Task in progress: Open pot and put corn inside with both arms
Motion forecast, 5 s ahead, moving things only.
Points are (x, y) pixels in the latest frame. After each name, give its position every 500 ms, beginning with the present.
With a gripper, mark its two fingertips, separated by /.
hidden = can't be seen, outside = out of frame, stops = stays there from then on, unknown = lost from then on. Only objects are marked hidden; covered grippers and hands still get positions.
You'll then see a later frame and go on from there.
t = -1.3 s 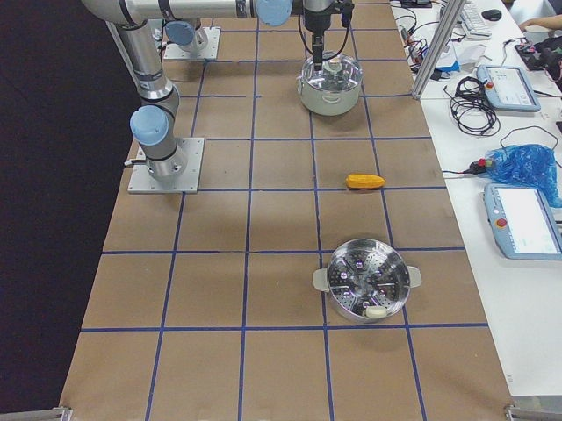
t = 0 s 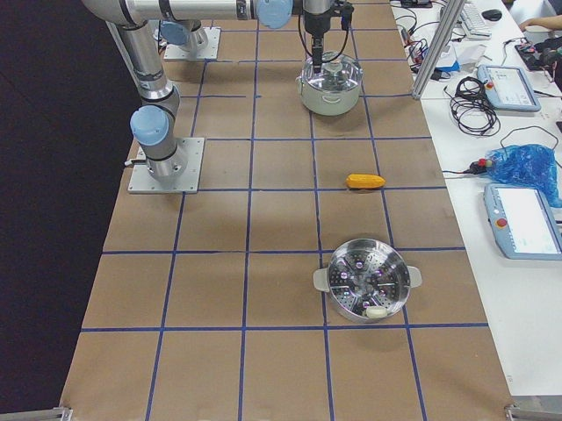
glass pot lid: (331, 71) (331, 71) (331, 71) (333, 67) (336, 59) (339, 51) (341, 36) (337, 37) (332, 41) stops
left gripper: (317, 73)/(317, 66) (316, 73)/(316, 66) (316, 73)/(316, 66) (316, 73)/(316, 66) (316, 73)/(316, 66) (316, 73)/(316, 66) (316, 73)/(316, 66) (321, 87)/(321, 79) (328, 108)/(330, 100) (352, 157)/(355, 150) (360, 176)/(362, 169)
right gripper: outside (331, 35)/(331, 30) (334, 52)/(334, 47) (336, 60)/(337, 55) (337, 52)/(338, 48) (339, 45)/(339, 41) (340, 32)/(340, 27) (337, 33)/(337, 29) (334, 37)/(334, 33) (335, 33)/(336, 27) outside

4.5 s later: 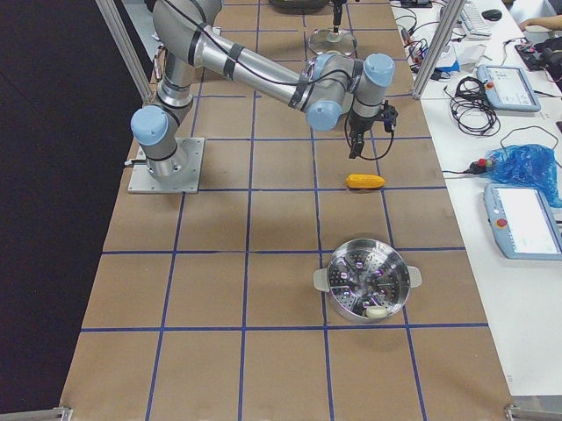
yellow corn cob: (365, 182) (365, 182) (365, 168) (364, 146) (363, 123) (345, 92) (333, 74) (330, 80) (329, 84) stops
left gripper: (352, 158)/(356, 151) (360, 177)/(362, 170) (362, 172)/(364, 165) (362, 151)/(363, 144) (360, 129)/(362, 122) (343, 97)/(345, 90) (332, 79)/(333, 72) (329, 84)/(330, 77) (328, 78)/(328, 71) (321, 67)/(320, 60) (302, 62)/(303, 55)

